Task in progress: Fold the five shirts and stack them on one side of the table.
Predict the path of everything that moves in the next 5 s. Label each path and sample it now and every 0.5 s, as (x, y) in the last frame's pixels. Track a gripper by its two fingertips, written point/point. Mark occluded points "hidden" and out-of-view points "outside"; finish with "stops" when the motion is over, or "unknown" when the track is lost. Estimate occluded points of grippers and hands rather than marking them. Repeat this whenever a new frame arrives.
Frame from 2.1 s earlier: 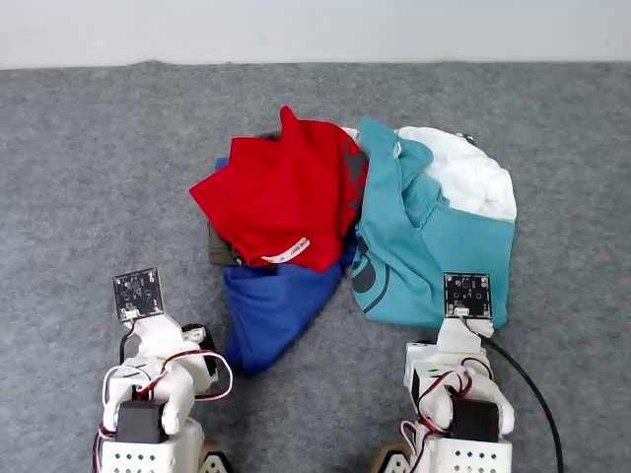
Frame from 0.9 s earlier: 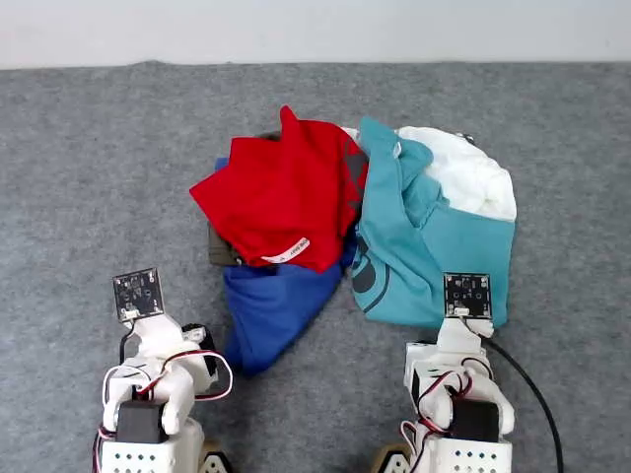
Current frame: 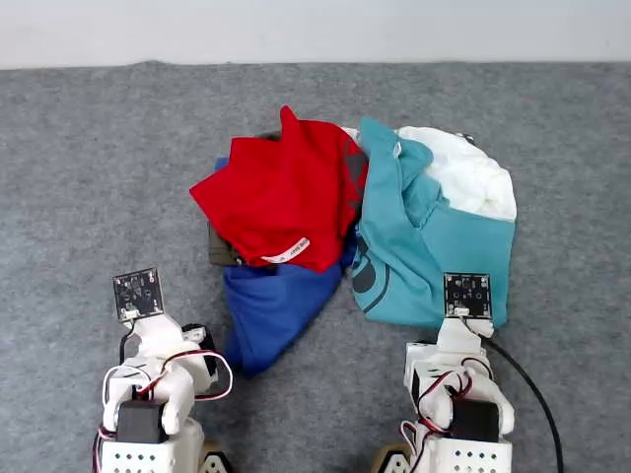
red shirt: (286, 192) (286, 192) (286, 192) (286, 192) (286, 192) (286, 192) (286, 193) (285, 193) (257, 176) (176, 178) (105, 234)
blue shirt: (276, 274) (276, 274) (276, 274) (276, 274) (276, 274) (276, 274) (276, 274) (276, 271) (235, 243) (118, 220) (35, 250)
dark olive shirt: (276, 195) (276, 195) (276, 195) (276, 195) (276, 195) (276, 195) (276, 195) (276, 194) (271, 187) (258, 178) (251, 177)
left gripper: (183, 347)/(192, 345) (183, 347)/(192, 345) (188, 346)/(197, 345) (167, 321)/(175, 323) (155, 292)/(164, 300) (207, 257)/(229, 277) (260, 259)/(295, 289) (273, 260)/(294, 277) (210, 217)/(218, 223) (62, 179)/(69, 183) outside

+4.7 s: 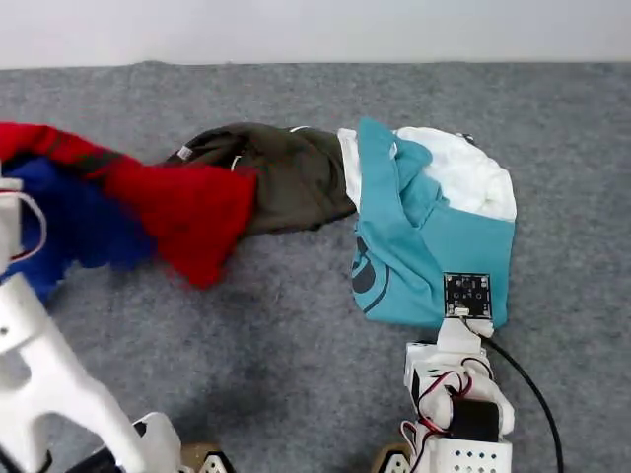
red shirt: (136, 195) (84, 259) (65, 282) stops
blue shirt: (59, 229) (19, 264) (60, 299) (110, 319) stops
dark olive shirt: (251, 177) (251, 177) (251, 177) (251, 177) (251, 175) (251, 170) (251, 166) (181, 172) (80, 193) (52, 235) (53, 254)
left gripper: (0, 192)/(4, 195) outside outside (70, 226)/(106, 235) (166, 198)/(201, 213) (188, 182)/(212, 193) (210, 167)/(223, 173) (125, 159)/(131, 164) (0, 158)/(4, 162) outside outside

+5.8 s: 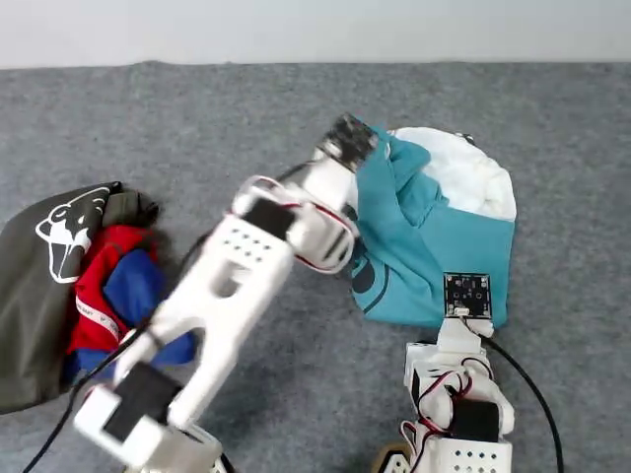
teal shirt: (425, 239) (424, 238) (406, 230) (299, 204) (114, 190) (53, 267) (59, 284) stops
left gripper: (327, 232)/(355, 255) (355, 257)/(372, 274) (343, 236)/(350, 243) (239, 187)/(247, 192) (61, 174)/(70, 175) (24, 253)/(42, 254) (70, 275)/(97, 275) (90, 286)/(112, 285) (109, 305)/(122, 304) stops
right gripper: (437, 356)/(427, 355) (437, 356)/(427, 355) (437, 356)/(427, 355) (437, 356)/(427, 355) (437, 356)/(427, 355) (437, 345)/(427, 344) (444, 315)/(435, 314) (455, 292)/(442, 293) (456, 283)/(437, 288) (453, 266)/(438, 270) (449, 249)/(439, 252)

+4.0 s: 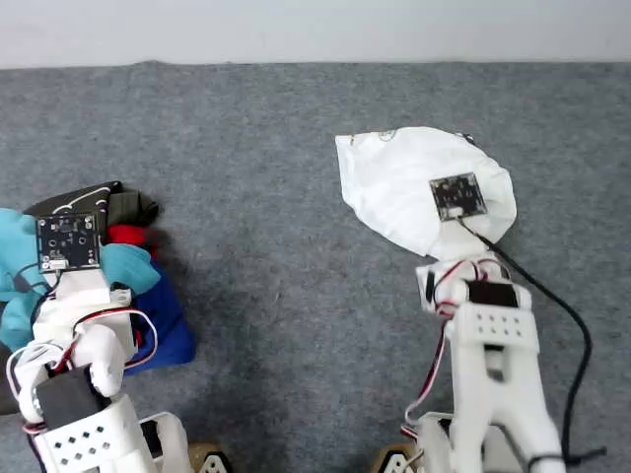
white shirt: (428, 192) (426, 192) (424, 191) (400, 209) (369, 231) (338, 254) (327, 264) stops
right gripper: (456, 283)/(437, 288) (453, 266)/(438, 270) (449, 249)/(439, 252) (410, 252)/(401, 258) (362, 261)/(353, 269) (314, 270)/(304, 281) (330, 244)/(311, 262) (339, 246)/(320, 266) (346, 237)/(327, 255) (348, 249)/(331, 265) (343, 255)/(335, 261)

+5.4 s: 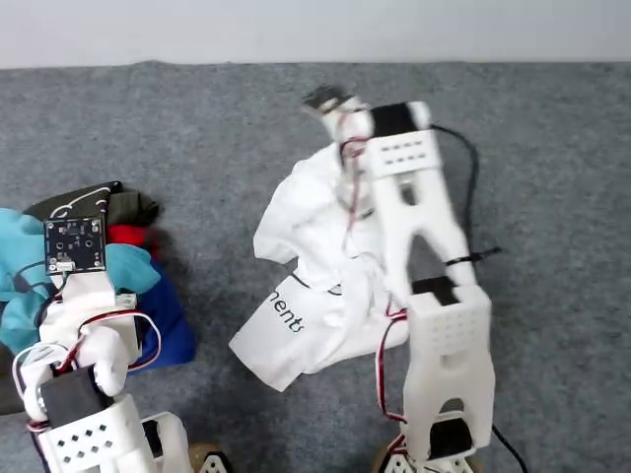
white shirt: (328, 262) (343, 259) (357, 264) (357, 264) (357, 264) (353, 259) (301, 214) (301, 216) (300, 216) (299, 216) (309, 219)
left gripper: (112, 309)/(125, 307) (122, 307)/(136, 307) (171, 300)/(194, 309) (231, 315)/(255, 334) (292, 331)/(317, 360) (271, 259)/(278, 266) (197, 174)/(206, 177) (198, 176)/(207, 179) (191, 185)/(200, 188) (184, 193)/(193, 196) (184, 193)/(193, 196)
right gripper: (373, 213)/(364, 218) (457, 203)/(448, 205) (503, 257)/(494, 259) (501, 259)/(492, 261) (498, 262)/(489, 264) (497, 262)/(488, 264) (515, 252)/(489, 256) (473, 253)/(446, 261) (416, 271)/(397, 278) (358, 290)/(348, 296) (419, 264)/(410, 268)

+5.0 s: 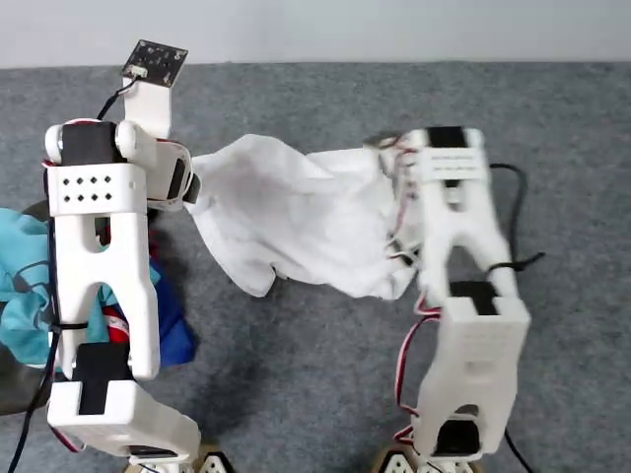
white shirt: (309, 219) (327, 219) (327, 219) (331, 221) (333, 221) (334, 222) (335, 222) (335, 223) (359, 229) stops
left gripper: (184, 193)/(193, 196) (184, 194)/(193, 197) (184, 207)/(194, 211) (184, 207)/(194, 211) (184, 207)/(194, 211) (184, 207)/(194, 211) (184, 207)/(194, 211) (196, 210)/(210, 216) (248, 269)/(271, 292) (273, 296)/(298, 316) (282, 303)/(293, 312)
right gripper: (419, 264)/(410, 268) (470, 275)/(461, 279) (419, 238)/(395, 246) (466, 265)/(457, 268) (475, 268)/(466, 271) (482, 270)/(473, 273) (483, 270)/(474, 273) (481, 271)/(472, 274) (532, 264)/(524, 266) stops

